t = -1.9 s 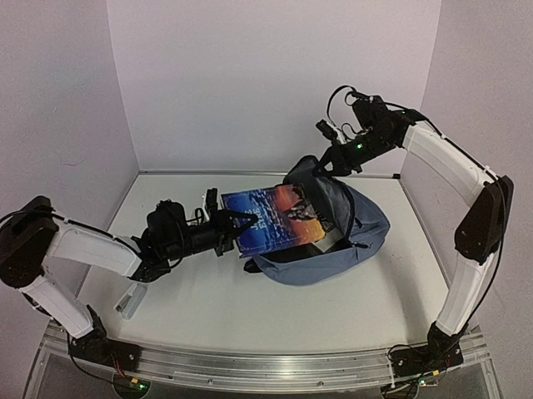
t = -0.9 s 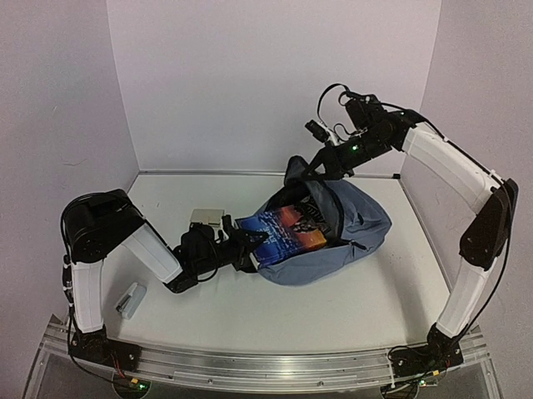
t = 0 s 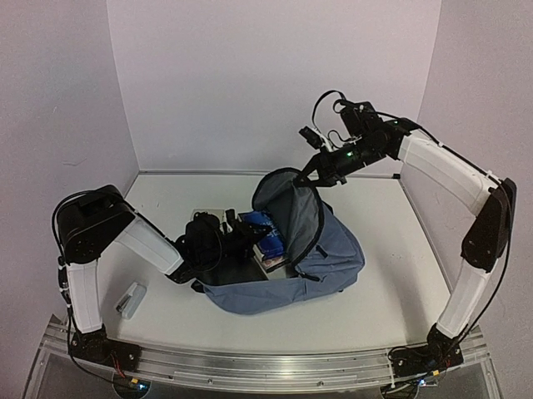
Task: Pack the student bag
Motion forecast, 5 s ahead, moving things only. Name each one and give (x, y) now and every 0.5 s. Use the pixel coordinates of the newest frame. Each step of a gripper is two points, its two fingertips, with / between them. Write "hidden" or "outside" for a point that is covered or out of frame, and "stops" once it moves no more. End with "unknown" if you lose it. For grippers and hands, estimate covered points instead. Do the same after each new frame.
blue backpack: (285, 252) (289, 249) (292, 248) (296, 247) (305, 245) (304, 247) stops
blue and orange Jane Eyre book: (284, 230) (294, 232) (301, 232) (304, 231) (314, 229) hidden hidden hidden hidden hidden hidden
robot's left gripper: (269, 234)/(271, 228) (277, 233)/(279, 227) (274, 241)/(286, 224) (274, 234)/(278, 229) (266, 241)/(284, 227) (214, 223)/(236, 203) (186, 221)/(209, 199) (213, 201)/(238, 186) (221, 235)/(242, 228) (227, 263)/(250, 258) (238, 254)/(239, 254)
robot's right gripper: (295, 184)/(295, 184) (301, 184)/(301, 184) (304, 182)/(304, 182) (305, 182)/(305, 182) (306, 181)/(306, 181) (269, 210)/(269, 210) (255, 239)/(273, 231) (305, 237)/(325, 226) (330, 242)/(345, 233) (329, 227)/(344, 218) (284, 239)/(293, 231)

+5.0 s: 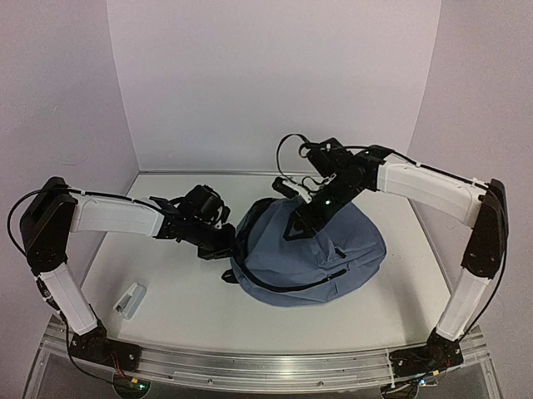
robot's left gripper: (239, 253)/(239, 253) (236, 257)/(236, 257) (225, 248)/(243, 244) (238, 192)/(255, 186) (260, 206)/(271, 202) (257, 208)/(265, 206) (259, 200)/(263, 200) (267, 205)/(271, 205) (263, 205)/(270, 205) (261, 205)/(267, 206) (265, 209)/(268, 210)
robot's right gripper: (286, 237)/(296, 228) (273, 263)/(279, 256) (279, 264)/(289, 253) (294, 203)/(310, 194) (298, 224)/(312, 216) (300, 227)/(311, 220) stops

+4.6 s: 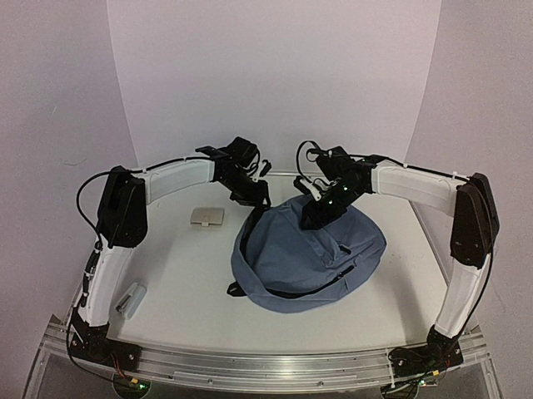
robot's left gripper: (262, 205)/(268, 206) (265, 214)/(265, 214) (253, 215)/(256, 215) (257, 217)/(262, 218) (260, 218)/(262, 219) (248, 220)/(248, 220) (247, 222)/(248, 222) (247, 220)/(248, 220) (246, 220)/(248, 220) (246, 221)/(246, 221) (228, 236)/(228, 236)

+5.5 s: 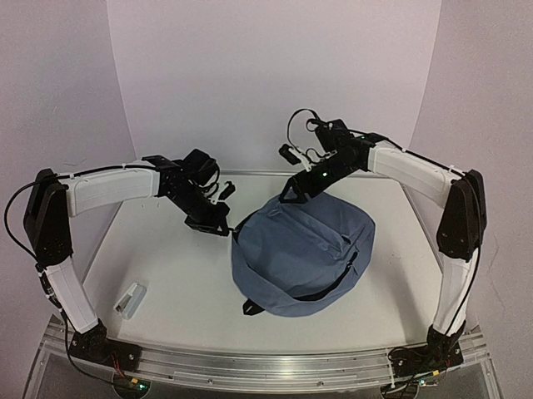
blue backpack: (301, 253) (301, 253) (301, 253) (301, 252) (302, 244) (313, 236) (316, 250) (307, 259) (307, 259) (309, 257) (312, 260)
robot's left gripper: (227, 234)/(227, 234) (229, 229)/(229, 229) (228, 231)/(228, 231) (228, 232)/(228, 232) (238, 237)/(238, 237) (234, 231)/(234, 231) (232, 207)/(232, 207) (238, 206)/(238, 206) (242, 208)/(242, 208) (232, 218)/(232, 218) (235, 217)/(235, 217)
robot's right gripper: (280, 201)/(293, 193) (252, 229)/(258, 213) (248, 227)/(251, 210) (249, 222)/(249, 221) (261, 202)/(261, 202) (289, 190)/(289, 190) (312, 206)/(313, 206) (288, 184)/(300, 175) (266, 206)/(272, 198) (278, 196)/(278, 196) (305, 194)/(305, 194)

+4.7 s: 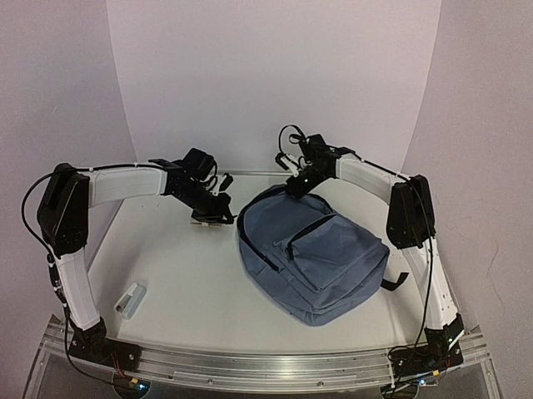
blue backpack: (311, 255) (312, 263) (312, 267) (312, 267) (312, 262) (318, 256) (325, 254) (325, 255) (307, 252) (301, 253) (304, 256)
robot's left gripper: (232, 222)/(232, 222) (241, 205)/(241, 205) (247, 206)/(247, 206) (251, 207)/(251, 207) (249, 219)/(249, 219) (256, 232)/(256, 232) (236, 241)/(262, 239) (258, 276)/(268, 274) (250, 223)/(250, 223) (251, 203)/(251, 203) (248, 232)/(248, 232)
robot's right gripper: (290, 192)/(290, 192) (319, 202)/(319, 202) (305, 188)/(319, 180) (277, 203)/(285, 195) (290, 195)/(290, 195) (311, 189)/(311, 189) (338, 190)/(338, 190) (339, 193)/(339, 193) (350, 221)/(351, 220) (349, 241)/(349, 241) (353, 219)/(353, 219)

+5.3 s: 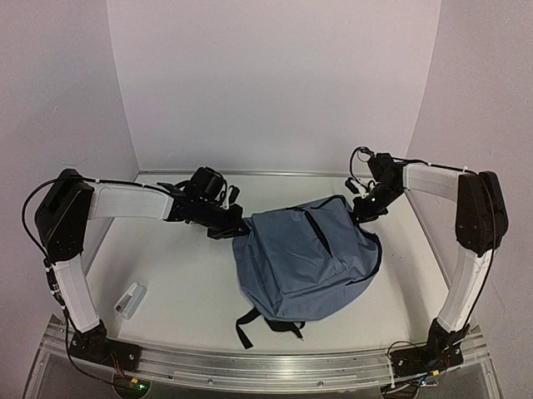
robot's left gripper: (249, 232)/(249, 232) (230, 215)/(250, 212) (265, 196)/(279, 192) (284, 205)/(294, 200) (291, 212)/(304, 204) (298, 213)/(307, 205) (301, 214)/(307, 208) (302, 212)/(302, 212) (300, 211)/(300, 211) (303, 213)/(303, 213) (312, 226)/(312, 226)
robot's right gripper: (352, 221)/(352, 221) (349, 199)/(362, 195) (308, 198)/(320, 197) (303, 219)/(311, 219) (307, 223)/(309, 223) (308, 224)/(308, 224) (308, 224)/(308, 224) (304, 224)/(309, 223) (311, 215)/(313, 215) stops

